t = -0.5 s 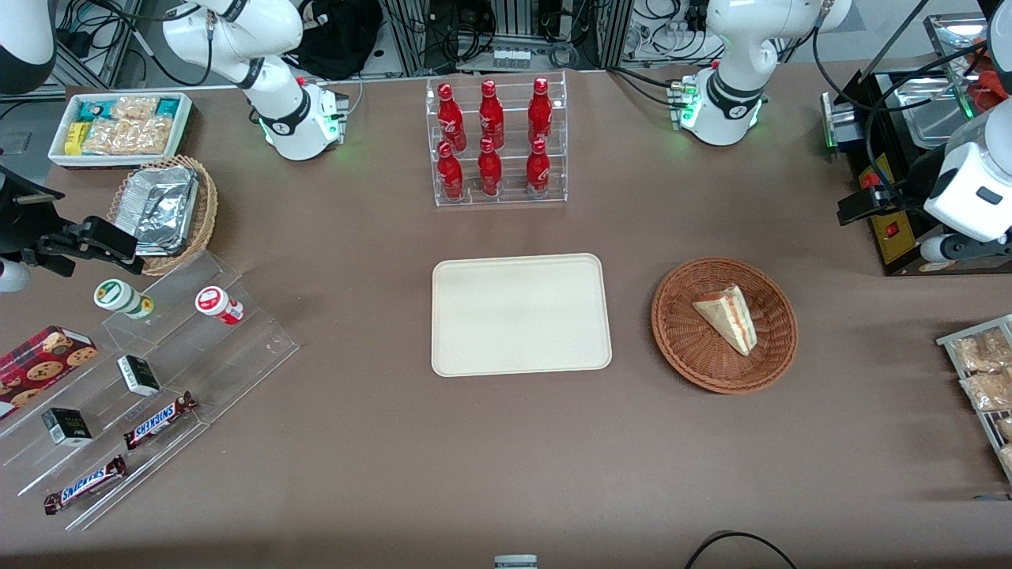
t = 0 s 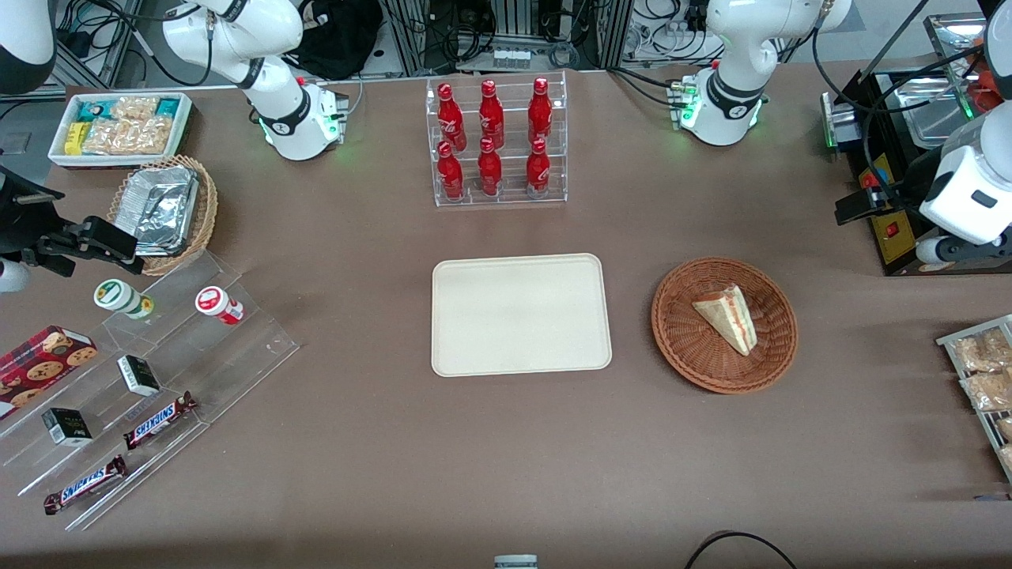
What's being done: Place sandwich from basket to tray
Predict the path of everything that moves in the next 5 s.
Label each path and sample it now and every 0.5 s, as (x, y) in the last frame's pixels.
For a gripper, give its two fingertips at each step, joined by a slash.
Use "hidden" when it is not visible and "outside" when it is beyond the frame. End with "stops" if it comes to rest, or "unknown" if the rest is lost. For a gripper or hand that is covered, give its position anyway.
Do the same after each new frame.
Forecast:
triangular sandwich: (727, 318) (727, 318) (727, 318) (727, 318) (727, 318) (727, 318) (727, 318) (727, 318) (727, 318) (727, 305) (683, 304)
gripper: (841, 218)/(904, 206) (813, 232)/(872, 222) (781, 255)/(837, 248) (748, 278)/(799, 269) (729, 297)/(773, 282) (725, 308)/(759, 284) (721, 314)/(748, 285) (716, 318)/(742, 290) (721, 312)/(730, 302) (723, 294)/(728, 289) (687, 283)/(694, 280)

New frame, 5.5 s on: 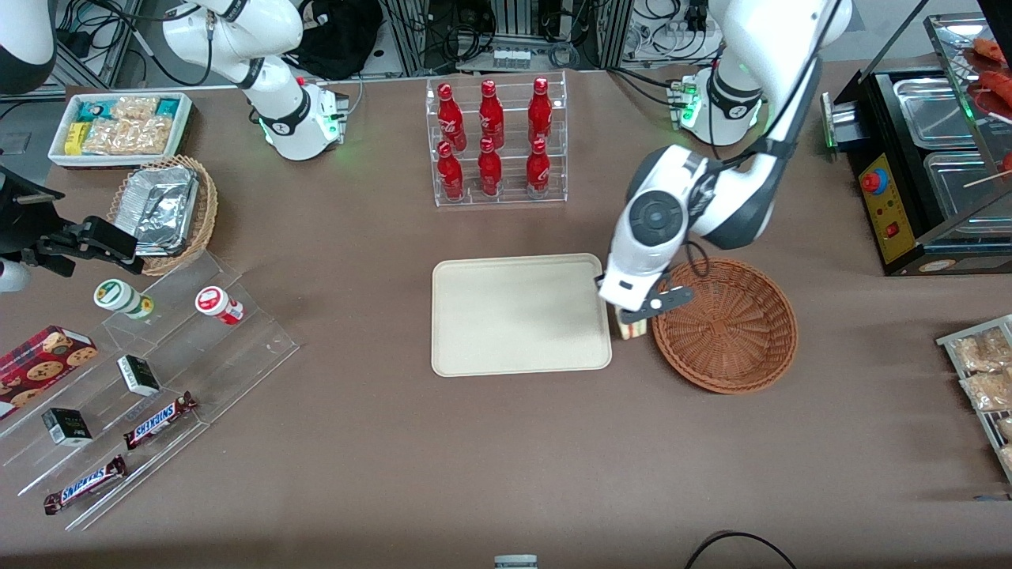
triangular sandwich: (631, 307) (570, 313) (533, 310) (521, 310) stops
gripper: (623, 286)/(629, 284) (564, 297)/(570, 295) (528, 294)/(534, 292) (516, 296)/(522, 294) (509, 300)/(528, 294) (497, 298)/(539, 285) (519, 277)/(565, 263) (569, 288)/(617, 273) (642, 295)/(692, 281) (698, 273)/(752, 263) (738, 236)/(796, 231)

